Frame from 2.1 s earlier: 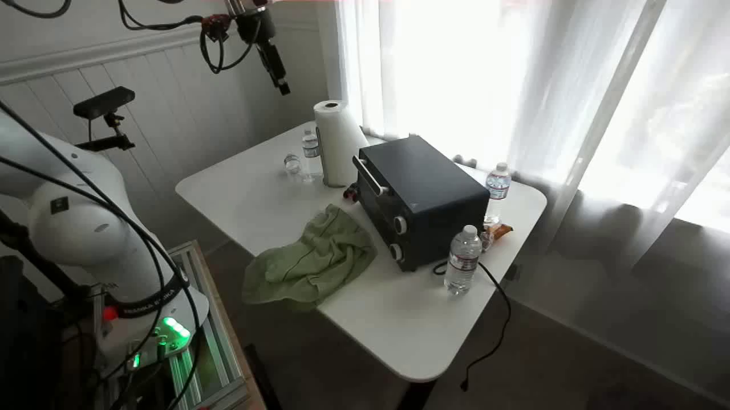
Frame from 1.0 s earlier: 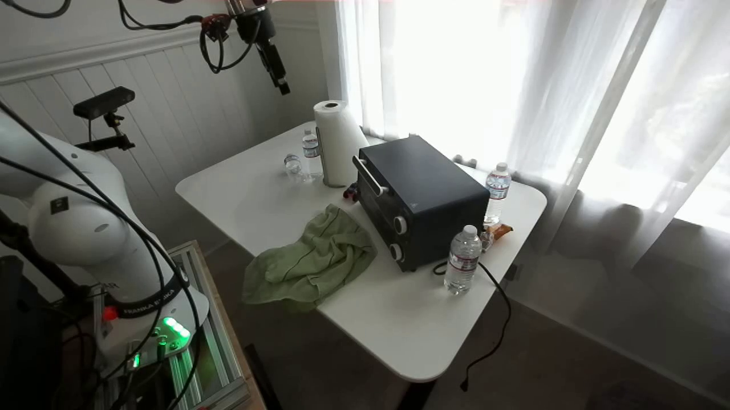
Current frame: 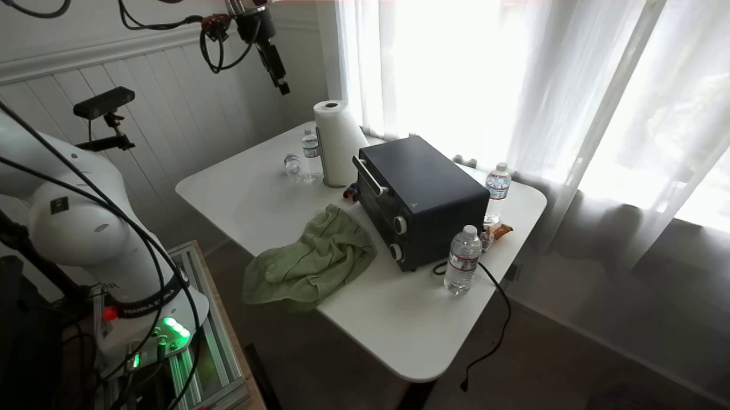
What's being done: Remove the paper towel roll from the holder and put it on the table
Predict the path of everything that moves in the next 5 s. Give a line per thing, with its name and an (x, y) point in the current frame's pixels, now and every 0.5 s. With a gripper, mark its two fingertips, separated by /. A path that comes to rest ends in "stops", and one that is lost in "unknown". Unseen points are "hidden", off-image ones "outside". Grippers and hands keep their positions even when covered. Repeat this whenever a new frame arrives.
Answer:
gripper: (287, 93)/(281, 86) (287, 93)/(281, 86) (286, 90)/(282, 82) (301, 90)/(302, 79) (316, 102)/(318, 88) (318, 102)/(320, 88) (318, 103)/(321, 88) (321, 114)/(323, 100) (326, 117)/(329, 103) (328, 117)/(331, 104) (330, 119)/(334, 106)

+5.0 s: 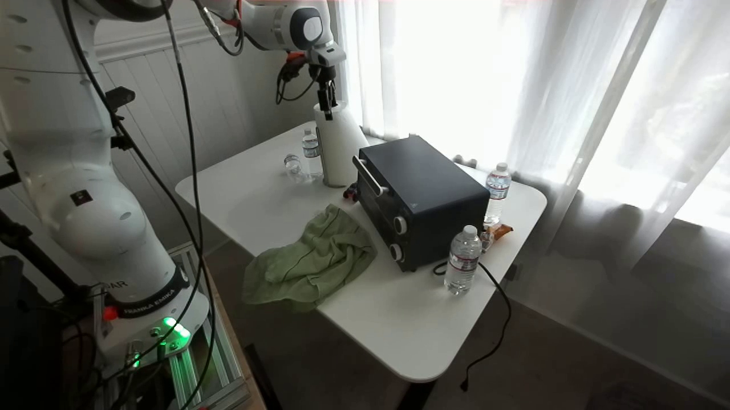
white paper towel roll: (338, 143) (338, 143) (337, 141) (335, 134) (334, 126) (332, 128) (334, 139) (338, 144) stops
wire paper towel holder: (333, 150) (333, 150) (333, 147) (332, 140) (330, 132) (329, 134) (331, 146) (335, 150) stops
gripper: (330, 119)/(334, 106) (331, 120)/(334, 112) (331, 116)/(332, 113) (329, 105)/(330, 103) (325, 98)/(326, 95) (323, 95)/(324, 93) (329, 114)/(330, 111) (332, 116)/(334, 112) (332, 110)/(335, 103) stops

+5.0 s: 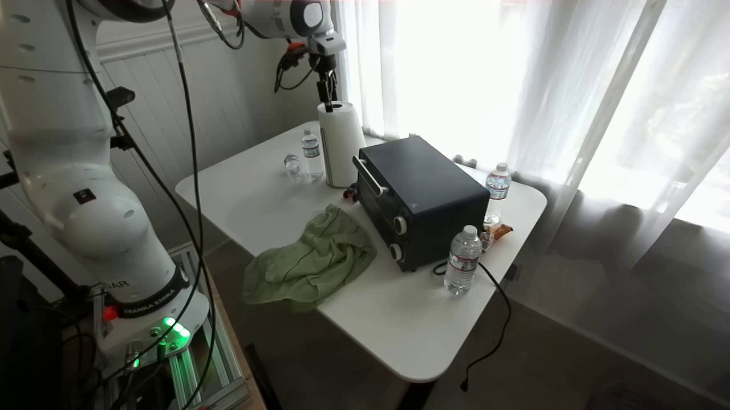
white paper towel roll: (341, 145) (341, 145) (341, 145) (341, 145) (340, 138) (339, 131) (331, 113) (309, 67) (296, 39) (302, 61) (314, 91)
gripper: (330, 111)/(335, 101) (330, 115)/(334, 106) (330, 115)/(334, 108) (331, 115)/(334, 108) (332, 113)/(333, 112) (332, 106)/(332, 105) (320, 82)/(321, 81) (284, 18)/(284, 17) outside (276, 20)/(276, 19) (305, 62)/(304, 61)

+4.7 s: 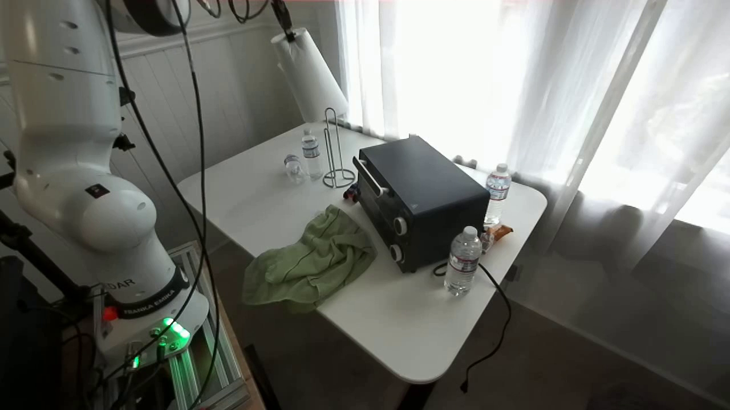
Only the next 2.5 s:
white paper towel roll: (309, 76) (319, 105) (322, 123) stops
gripper: (292, 40)/(292, 39) (310, 75)/(310, 74) (319, 94)/(319, 93) (321, 97)/(317, 92) (313, 72)/(306, 62) (305, 53)/(296, 48)

